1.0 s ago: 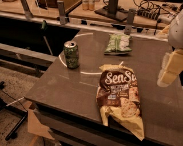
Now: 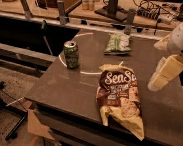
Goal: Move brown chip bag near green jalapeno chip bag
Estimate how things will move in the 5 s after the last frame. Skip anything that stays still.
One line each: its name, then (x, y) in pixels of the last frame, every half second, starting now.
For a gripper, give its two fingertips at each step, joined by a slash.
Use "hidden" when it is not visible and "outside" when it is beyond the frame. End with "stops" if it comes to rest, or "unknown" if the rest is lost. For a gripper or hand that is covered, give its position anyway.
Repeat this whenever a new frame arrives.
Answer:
brown chip bag: (120, 98) (120, 98) (120, 98) (120, 98) (119, 98) (120, 93) (127, 86) (143, 73) (160, 61) (153, 51) (147, 48)
robot gripper: (151, 88)/(155, 46) (135, 96)/(143, 53) (120, 103)/(132, 61) (118, 106)/(127, 67) (116, 105)/(122, 71) (117, 96)/(124, 69) (126, 88)/(134, 66) (142, 75)/(152, 56) (159, 61)/(170, 46) (153, 50)/(164, 38) (147, 46)/(159, 35)

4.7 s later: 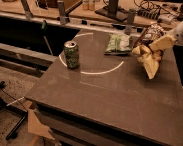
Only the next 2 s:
brown chip bag: (150, 49) (146, 48) (144, 49) (144, 52) (142, 59)
robot gripper: (150, 47)/(162, 36) (146, 45)/(158, 35) (144, 44)/(155, 35) (142, 48)/(155, 38) (142, 61)/(158, 48)

